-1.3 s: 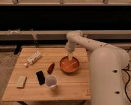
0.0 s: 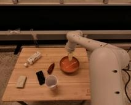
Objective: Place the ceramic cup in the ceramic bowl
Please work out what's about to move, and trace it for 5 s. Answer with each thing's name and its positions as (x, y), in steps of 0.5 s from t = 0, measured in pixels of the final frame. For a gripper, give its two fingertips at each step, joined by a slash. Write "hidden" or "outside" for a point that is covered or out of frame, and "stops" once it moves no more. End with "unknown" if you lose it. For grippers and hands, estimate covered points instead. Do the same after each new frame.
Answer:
robot's right gripper: (68, 61)/(64, 51) (68, 61)/(64, 51) (68, 61)/(64, 51) (67, 61)/(61, 51) (62, 68)/(55, 57) (57, 79)/(49, 66) (55, 87)/(45, 74) (57, 90)/(48, 77) (59, 92)/(49, 79) (58, 93)/(50, 81) (55, 88)/(52, 84)

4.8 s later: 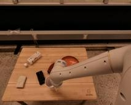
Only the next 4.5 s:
white cup: (51, 82) (52, 79) (53, 69) (59, 61) (64, 56) (67, 58) (69, 59) (71, 60) stops
robot's right gripper: (56, 91)/(51, 83) (53, 84)/(53, 83) (55, 74)/(55, 73) (61, 62)/(61, 61) (65, 60)/(64, 59) (66, 63)/(65, 61) (70, 67)/(67, 58) (72, 67)/(68, 58) (73, 67)/(69, 58) (73, 63)/(68, 53)

